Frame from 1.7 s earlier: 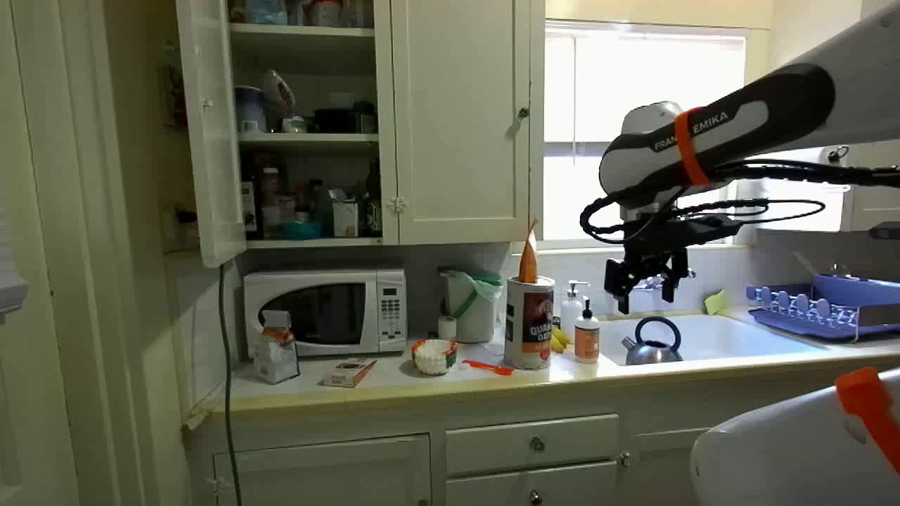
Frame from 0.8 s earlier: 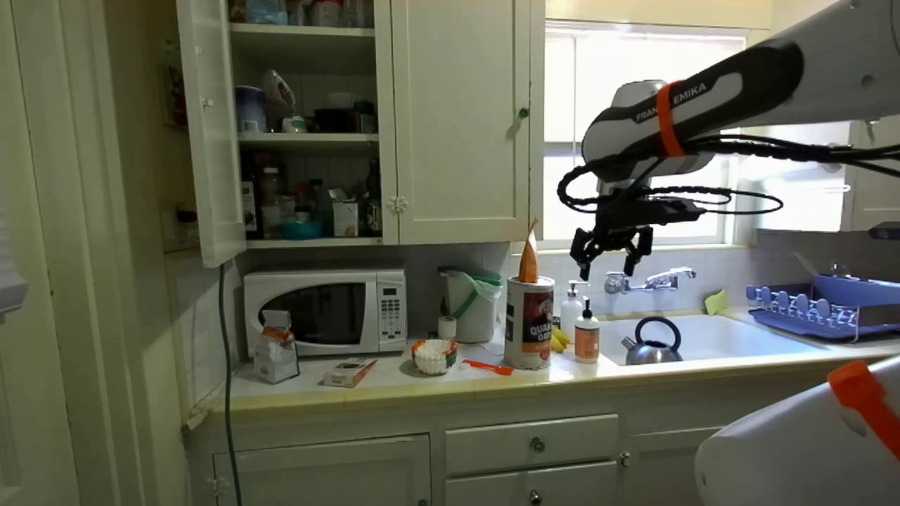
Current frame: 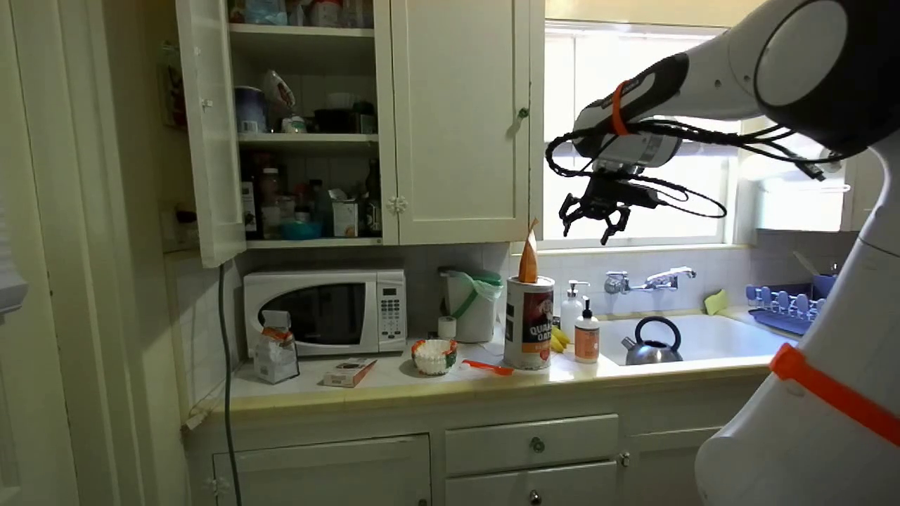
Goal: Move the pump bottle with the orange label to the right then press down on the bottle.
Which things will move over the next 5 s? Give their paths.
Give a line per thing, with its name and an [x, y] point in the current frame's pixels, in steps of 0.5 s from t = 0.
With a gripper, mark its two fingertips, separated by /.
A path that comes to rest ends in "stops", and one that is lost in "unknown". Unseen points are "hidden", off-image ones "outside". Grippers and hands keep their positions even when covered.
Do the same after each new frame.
gripper: [602, 244]/[566, 237] [597, 245]/[563, 239] [596, 253]/[563, 248] [610, 264]/[578, 260] [623, 276]/[590, 275] [615, 287]/[583, 287] [606, 297]/[583, 298] [604, 299]/[584, 300] [596, 302]/[584, 303] stops

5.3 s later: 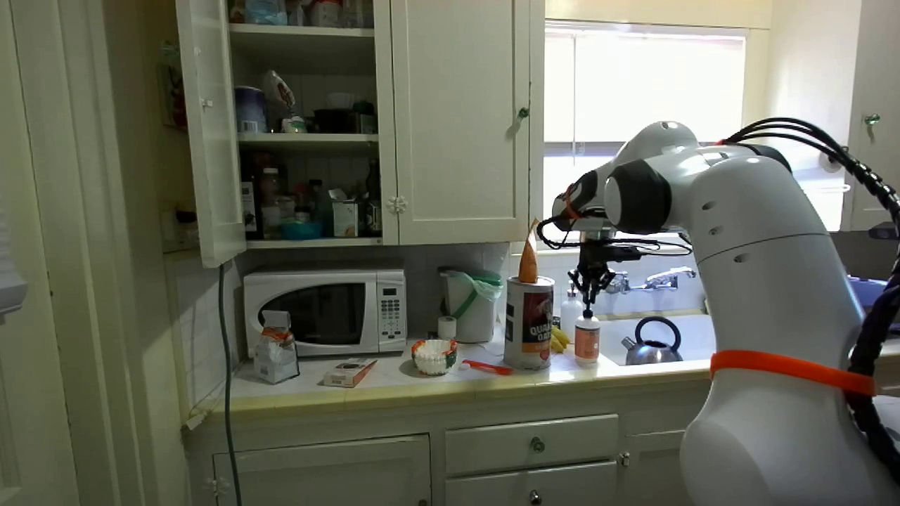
gripper: [592, 303]/[587, 303] [592, 305]/[586, 305] [585, 304]/[579, 302] [589, 292]/[584, 290] [598, 297]/[593, 295] [598, 299]/[593, 297] [599, 297]/[594, 296] [597, 300]/[592, 298] [597, 301]/[593, 299] [602, 295]/[585, 288] [597, 289]/[576, 280]

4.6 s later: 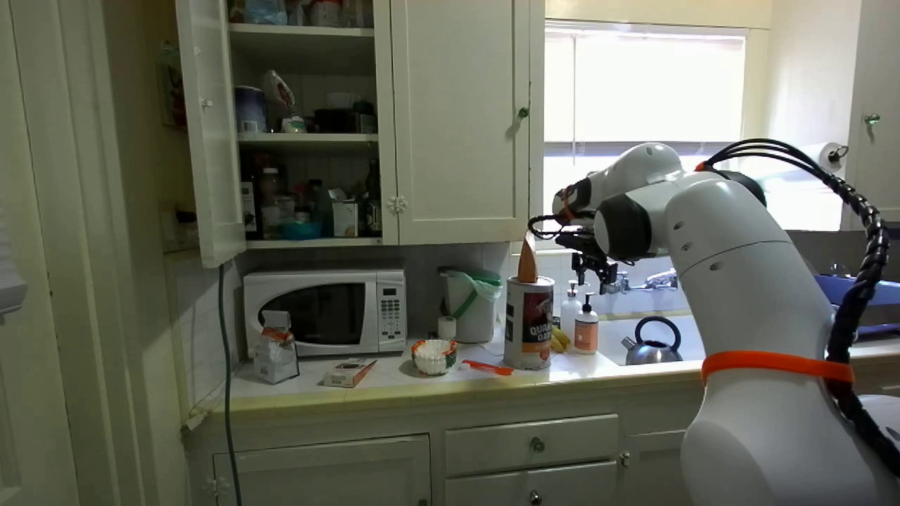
gripper: [603, 294]/[583, 286] [594, 288]/[576, 280] [585, 283]/[581, 281] [587, 283]/[587, 283] [588, 287]/[588, 287] [589, 289]/[589, 289] stops

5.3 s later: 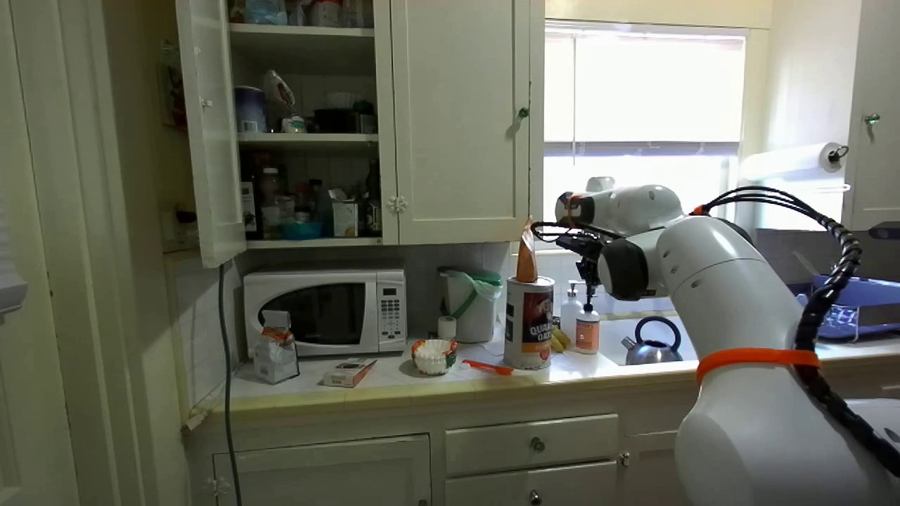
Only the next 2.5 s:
gripper: [592, 296]/[592, 296] [592, 296]/[592, 296] [591, 295]/[591, 294] [588, 293]/[588, 292] [587, 284]/[587, 284] [619, 271]/[605, 268]

